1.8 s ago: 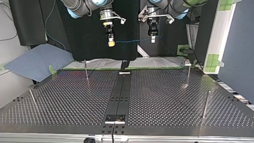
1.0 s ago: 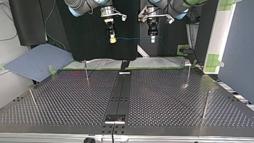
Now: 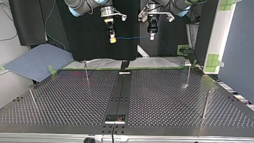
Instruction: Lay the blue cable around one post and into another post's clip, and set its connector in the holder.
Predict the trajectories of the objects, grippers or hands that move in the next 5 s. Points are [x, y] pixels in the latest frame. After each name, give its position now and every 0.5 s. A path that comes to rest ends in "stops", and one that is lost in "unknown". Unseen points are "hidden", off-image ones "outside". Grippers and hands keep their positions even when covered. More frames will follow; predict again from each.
blue cable with connector: [147, 37] [148, 42] [150, 47] [151, 52] [154, 57] [162, 64] [175, 71] [185, 81] [190, 92] [189, 95] [187, 99]
robot's left gripper: [152, 39] [153, 39] [156, 45] [165, 54] [173, 58] [184, 68] [208, 76] [226, 89] [235, 102] [239, 104] [229, 107]
robot's right gripper: [113, 40] [113, 43] [111, 49] [112, 57] [115, 63] [121, 70] [131, 73] [136, 79] [138, 89] [140, 95] [138, 99]

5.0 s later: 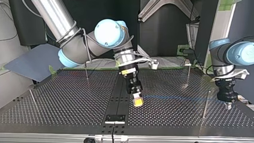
blue cable with connector: [187, 99] [184, 98] [182, 97] [178, 96] [174, 94] [169, 93] [163, 93] [157, 91] [150, 88] [146, 84] [147, 82]
robot's left gripper: [229, 107] [223, 107] [218, 104] [219, 103] [215, 103] [215, 101] [210, 100] [208, 100] [207, 100] stops
robot's right gripper: [138, 99] [135, 100] [134, 96] [131, 91] [126, 86] [117, 84] [106, 81] [95, 76] [81, 71] [74, 65] [69, 58]

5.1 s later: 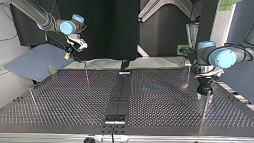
blue cable with connector: [147, 82] [152, 79] [155, 76] [156, 74] [158, 72] [159, 71] [160, 71] [161, 70] stops
robot's left gripper: [205, 100] [203, 100] [203, 100] [202, 99] [197, 97] [193, 88] [197, 75] [208, 74] [229, 81] [223, 90] [231, 90]
robot's right gripper: [69, 56] [72, 44] [69, 43] [70, 43] [71, 48] [73, 50] [75, 51] stops

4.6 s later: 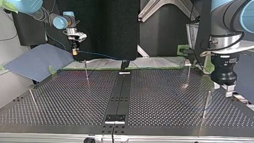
robot's left gripper: [223, 91] [228, 88] [218, 78] [216, 69] [215, 62] [216, 62] [217, 62] [217, 62] [211, 64] [183, 60] [165, 51]

